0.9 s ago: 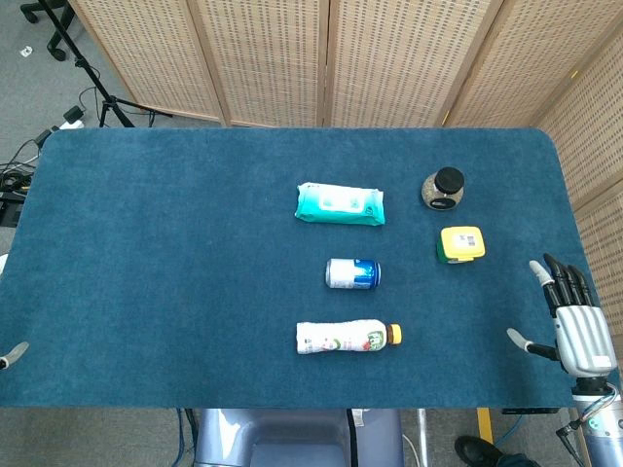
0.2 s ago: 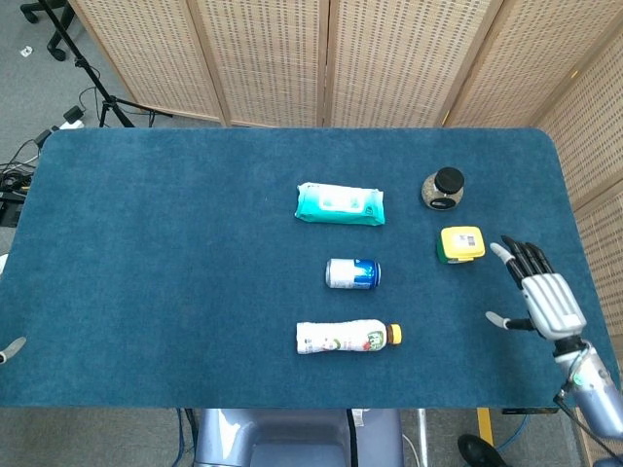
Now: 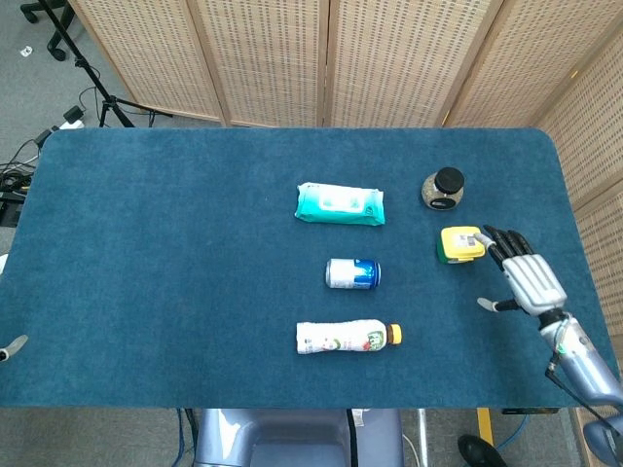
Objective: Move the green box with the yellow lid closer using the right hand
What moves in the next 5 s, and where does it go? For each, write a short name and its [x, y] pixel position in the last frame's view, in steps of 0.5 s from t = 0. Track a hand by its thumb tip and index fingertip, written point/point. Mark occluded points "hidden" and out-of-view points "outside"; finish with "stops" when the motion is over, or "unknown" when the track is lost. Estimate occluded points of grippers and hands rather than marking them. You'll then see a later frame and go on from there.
green box with yellow lid: [460, 244] [460, 244] [460, 244] [459, 252] [467, 291] [468, 292] [467, 289] [466, 286] [465, 287] [477, 308] [483, 319]
left robot hand: [26, 337]/[0, 272] [31, 334]/[1, 269] [33, 333]/[2, 267] [34, 333]/[1, 267] [36, 334]/[2, 267] stops
right robot hand: [479, 300]/[475, 234] [468, 282]/[461, 222] [458, 267]/[450, 220] [455, 270]/[449, 231] [461, 309]/[452, 266] [473, 311]/[455, 260] [472, 319]/[454, 259] [460, 308]/[448, 263] [457, 306]/[447, 267] [470, 325]/[456, 289] [478, 333]/[460, 295]

